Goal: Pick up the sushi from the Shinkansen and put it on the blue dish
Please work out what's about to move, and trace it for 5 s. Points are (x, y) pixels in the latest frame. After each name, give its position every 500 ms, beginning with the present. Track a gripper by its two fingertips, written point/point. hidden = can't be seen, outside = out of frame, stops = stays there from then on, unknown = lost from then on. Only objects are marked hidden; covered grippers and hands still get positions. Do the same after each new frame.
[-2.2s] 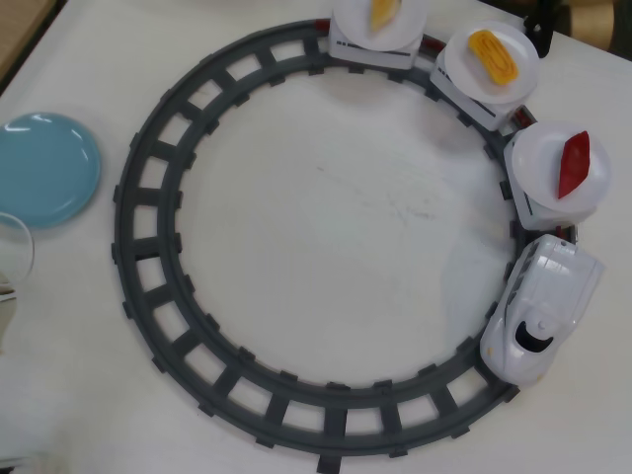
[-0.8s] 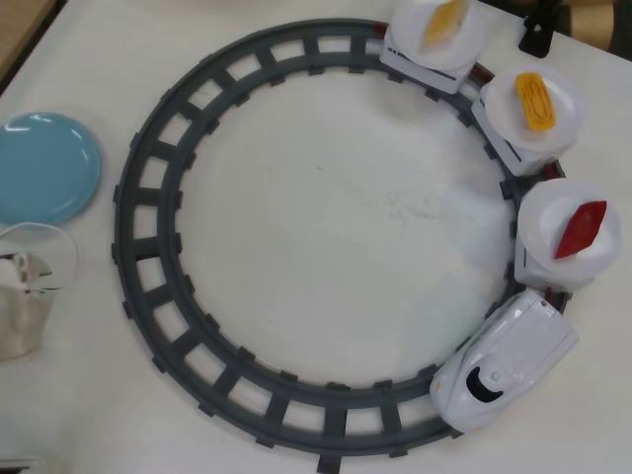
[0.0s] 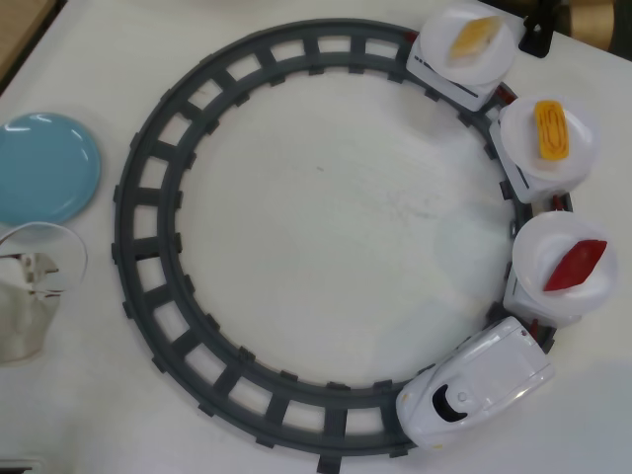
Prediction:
red tuna sushi: (576, 265) (567, 286) (559, 308) (548, 329) (532, 347) (515, 366) (496, 383) (474, 397) (451, 408) (425, 417) (398, 423)
white Shinkansen toy engine: (474, 384) (452, 394) (431, 403) (407, 410) (381, 415) (355, 419) (330, 418) (305, 416) (283, 409) (261, 401) (238, 389)
yellow rolled egg sushi: (551, 130) (557, 150) (564, 171) (568, 192) (569, 214) (570, 236) (565, 257) (559, 278) (550, 299) (538, 319) (524, 338)
pale yellow nigiri sushi: (475, 38) (492, 51) (508, 65) (524, 80) (538, 98) (552, 116) (561, 135) (570, 155) (575, 177) (579, 200) (580, 223)
train car with white plate: (563, 268) (554, 287) (546, 307) (535, 326) (521, 344) (507, 361) (487, 376) (467, 390) (445, 401) (422, 409) (397, 415)
train car with white plate: (546, 145) (553, 165) (560, 184) (564, 204) (566, 225) (567, 247) (561, 268) (555, 289) (546, 310) (534, 329) (519, 347)
train car with white plate: (464, 54) (480, 67) (496, 80) (511, 95) (525, 112) (538, 129) (548, 148) (557, 167) (562, 187) (566, 207) (567, 229)
white robot gripper: (58, 270)/(63, 292) (73, 262)/(75, 295) (87, 254)/(86, 298) (96, 248)/(92, 301) (98, 247)/(89, 306) (99, 245)/(87, 311) (187, 267)/(162, 335) (251, 291)/(219, 364) (268, 308)/(233, 378) (276, 316)/(238, 385) (298, 324)/(260, 392)

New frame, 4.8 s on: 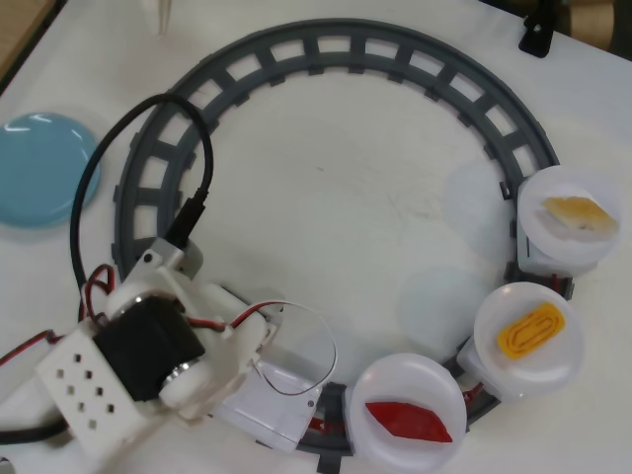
red tuna sushi: (409, 422) (381, 425) (354, 426) (326, 425) (301, 420) (273, 414) (248, 403) (226, 392) (204, 380) (193, 371) (182, 346)
white Shinkansen toy engine: (247, 395) (225, 381) (202, 362) (182, 346) (167, 327) (156, 308) (147, 288) (144, 267) (140, 246) (137, 225) (138, 204)
yellow rolled egg sushi: (530, 331) (515, 348) (498, 364) (477, 379) (456, 390) (433, 399) (408, 405) (382, 407) (357, 408) (331, 408) (305, 403)
pale yellow nigiri sushi: (581, 214) (580, 237) (577, 261) (570, 283) (561, 305) (549, 326) (534, 346) (516, 363) (498, 379) (478, 394) (455, 406)
train car with white plate: (407, 414) (381, 417) (355, 418) (328, 417) (304, 413) (279, 405) (256, 393) (236, 380) (215, 367) (196, 352) (180, 334)
train car with white plate: (525, 341) (511, 357) (493, 373) (473, 387) (453, 398) (430, 406) (404, 413) (379, 414) (354, 415) (328, 415) (302, 411)
train car with white plate: (568, 220) (567, 241) (565, 263) (558, 283) (550, 304) (539, 324) (525, 343) (509, 358) (492, 374) (474, 387) (452, 398)
white robot gripper: (276, 318)/(238, 386) (330, 334)/(292, 402) (336, 338)/(303, 407) (296, 362)/(269, 423) (286, 366)/(259, 424) (271, 360)/(245, 418) (230, 338)/(203, 396) (222, 349)/(197, 394) (214, 359)/(191, 391) (207, 364)/(188, 388) (197, 341)/(180, 362)

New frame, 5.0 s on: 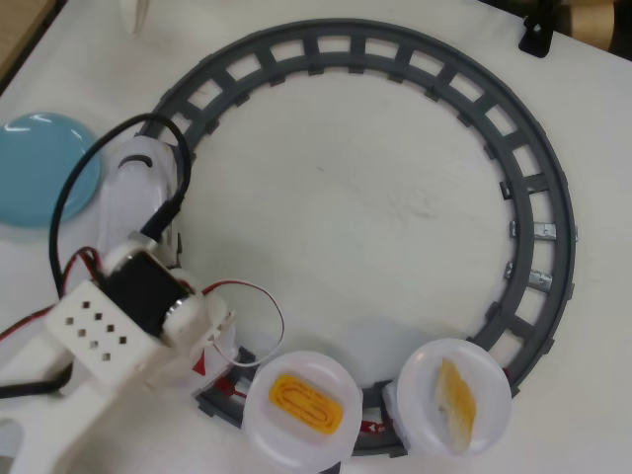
red tuna sushi: (182, 346) (143, 290) (53, 237) (2, 208) (3, 177) (15, 176) (28, 175) (35, 176) stops
white Shinkansen toy engine: (138, 204) (141, 185) (146, 164) (153, 144) (164, 126) (176, 111) (188, 96) (202, 82) (218, 69) (235, 59) (254, 49)
yellow rolled egg sushi: (305, 403) (280, 396) (256, 385) (233, 372) (212, 357) (195, 338) (178, 320) (163, 300) (152, 278) (143, 257) (138, 234)
pale yellow nigiri sushi: (455, 406) (430, 415) (402, 421) (374, 425) (345, 424) (318, 418) (290, 413) (264, 405) (239, 392) (217, 379) (196, 362)
train car with white plate: (180, 334) (164, 315) (153, 294) (143, 271) (137, 249) (136, 227) (134, 204) (135, 183) (140, 163) (148, 143) (158, 125)
train car with white plate: (302, 411) (278, 403) (253, 392) (231, 379) (210, 364) (193, 346) (176, 329) (161, 309) (150, 288) (141, 267) (136, 245)
train car with white plate: (452, 398) (429, 407) (402, 414) (376, 417) (349, 417) (324, 413) (298, 408) (273, 401) (249, 391) (227, 378) (206, 363)
white robot gripper: (197, 341)/(180, 362) (158, 281)/(146, 306) (64, 225)/(58, 254) (8, 196)/(6, 229) (6, 165)/(8, 194) (21, 163)/(22, 193) (36, 162)/(36, 192) (40, 154)/(40, 187) (26, 135)/(29, 177) (20, 158)/(25, 214) (32, 246)/(36, 298)

